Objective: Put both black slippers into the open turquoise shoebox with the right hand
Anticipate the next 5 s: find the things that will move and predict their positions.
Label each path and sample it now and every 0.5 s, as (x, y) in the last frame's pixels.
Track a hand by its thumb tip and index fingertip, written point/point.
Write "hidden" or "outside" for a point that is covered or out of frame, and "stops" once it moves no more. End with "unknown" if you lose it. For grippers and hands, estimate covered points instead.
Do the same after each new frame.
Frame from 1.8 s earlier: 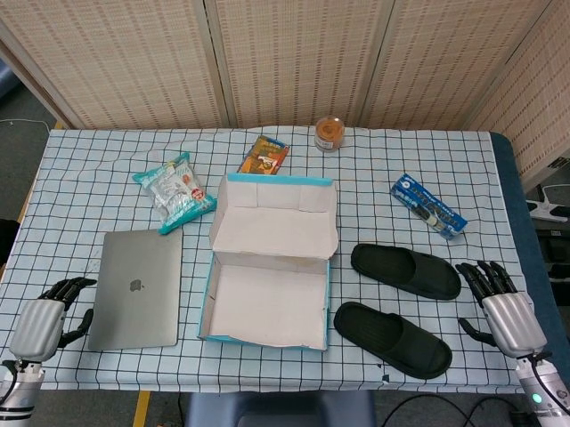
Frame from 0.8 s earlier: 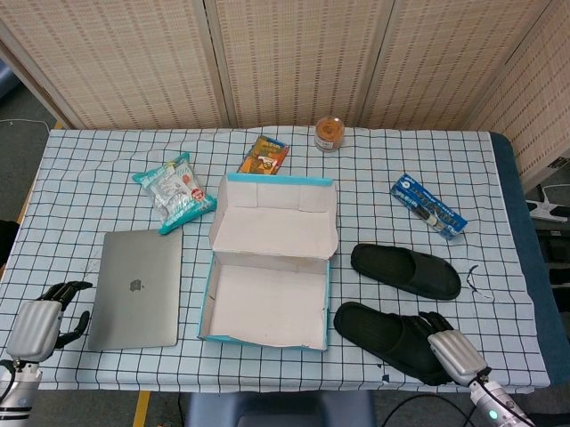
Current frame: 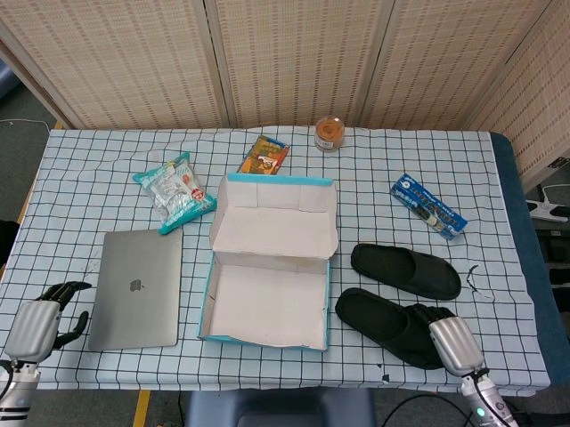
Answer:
black slipper: (396, 328) (411, 313) (341, 308) (273, 313) (249, 306) (239, 304) (241, 309) (258, 313) (266, 314) (267, 321) (268, 321)
open turquoise shoebox: (271, 262) (271, 262) (271, 262) (256, 259) (253, 258) (253, 258) (257, 261) (267, 263) (273, 262) stops
right robot hand: (417, 360)/(405, 310) (438, 345)/(425, 290) (363, 331)/(349, 285) (291, 324)/(277, 286) (268, 314)/(255, 276) (258, 314)/(244, 277) (259, 318)/(246, 283) (274, 318)/(261, 280) (281, 318)/(266, 269) (281, 327)/(266, 270) (298, 310)/(281, 267)

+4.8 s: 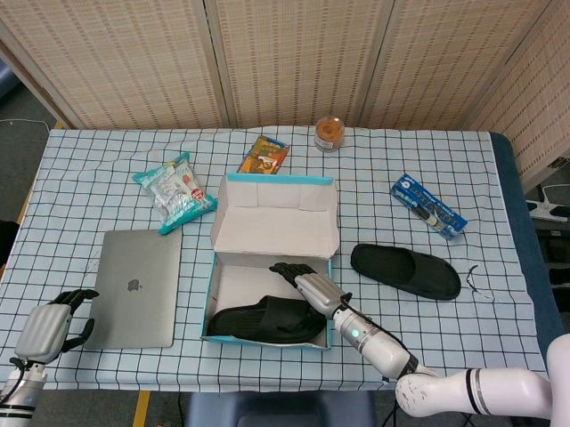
black slipper: (406, 271) (406, 271) (406, 271) (406, 271) (406, 271) (406, 271) (407, 271) (406, 269) (417, 248) (363, 260) (282, 277)
right robot hand: (282, 328)/(270, 269) (321, 282)/(298, 264) (407, 303)/(393, 257) (432, 301)/(423, 247) (428, 296)/(421, 244) (429, 296)/(424, 245) (429, 296)/(425, 254) (430, 294)/(427, 253) (440, 279)/(444, 235) (395, 286)/(390, 241) (315, 295)/(304, 254)

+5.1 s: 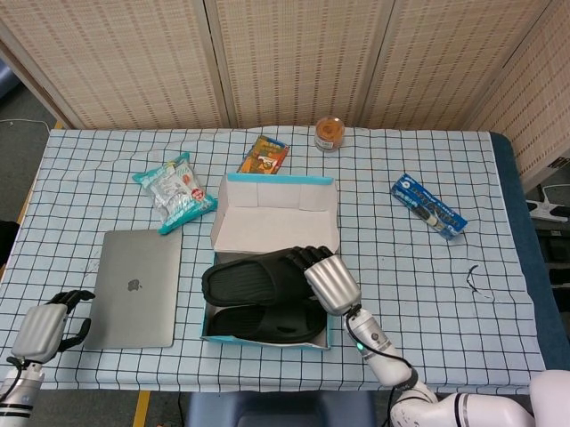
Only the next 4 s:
black slipper: (268, 321) (280, 316) (279, 313) (276, 320) (281, 320) (271, 334) (281, 321) (287, 321) (288, 322)
black slipper: (266, 280) (279, 269) (280, 267) (277, 274) (283, 275) (272, 288) (281, 278) (289, 275) (290, 276)
open turquoise shoebox: (273, 262) (281, 258) (280, 253) (276, 255) (282, 254) (272, 269) (282, 262) (290, 258) (291, 258)
right robot hand: (298, 296)/(287, 256) (306, 291)/(296, 253) (303, 291)/(294, 254) (301, 298)/(291, 262) (307, 300)/(300, 265) (300, 311)/(287, 267) (322, 299)/(312, 252) (327, 302)/(314, 250) (342, 310)/(326, 251)

